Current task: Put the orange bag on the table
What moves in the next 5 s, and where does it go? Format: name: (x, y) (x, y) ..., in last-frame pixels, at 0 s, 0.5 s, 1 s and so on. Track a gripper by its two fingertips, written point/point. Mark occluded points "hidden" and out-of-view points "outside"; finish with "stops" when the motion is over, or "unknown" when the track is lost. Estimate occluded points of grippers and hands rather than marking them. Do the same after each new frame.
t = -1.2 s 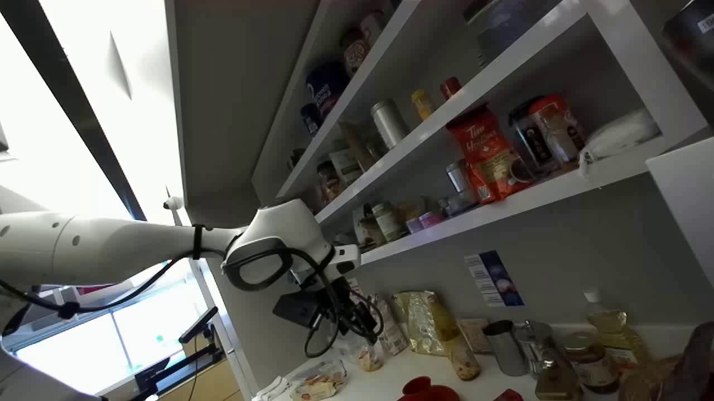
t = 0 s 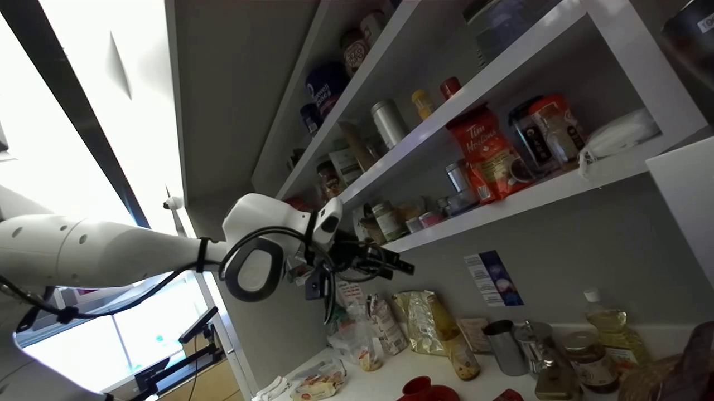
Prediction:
orange coffee bag: (491, 154) (491, 154) (491, 154) (491, 154) (491, 154) (491, 154) (492, 154) (460, 176) (427, 211) (393, 271) (370, 303)
gripper: (415, 269)/(395, 275) (415, 189)/(402, 206) (447, 148)/(433, 169) (471, 140)/(454, 162) (478, 147)/(459, 168) (489, 150)/(475, 165) (486, 161)/(483, 163) (458, 177)/(457, 178) (424, 221)/(423, 221) (386, 279)/(385, 279) (368, 310)/(367, 310)

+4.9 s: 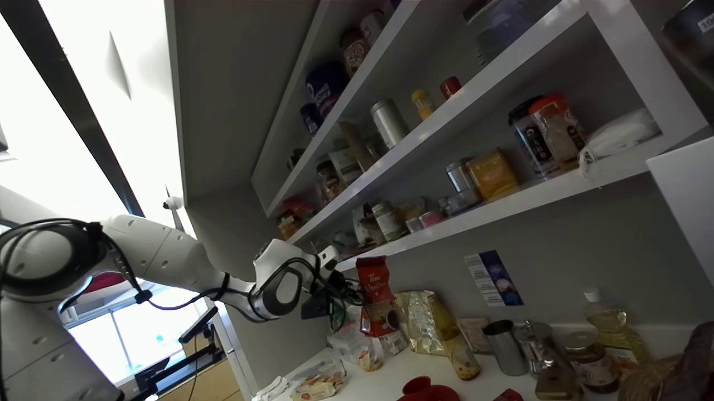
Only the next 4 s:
orange coffee bag: (377, 297) (352, 315) (349, 314) (360, 339) (370, 364) (369, 381) (369, 388) stops
gripper: (372, 303)/(372, 303) (350, 321)/(350, 321) (351, 320)/(350, 320) (380, 341)/(380, 341) (374, 367)/(374, 367) (367, 382)/(366, 383) (367, 385)/(363, 386) (362, 380)/(344, 385) (349, 373)/(322, 379)

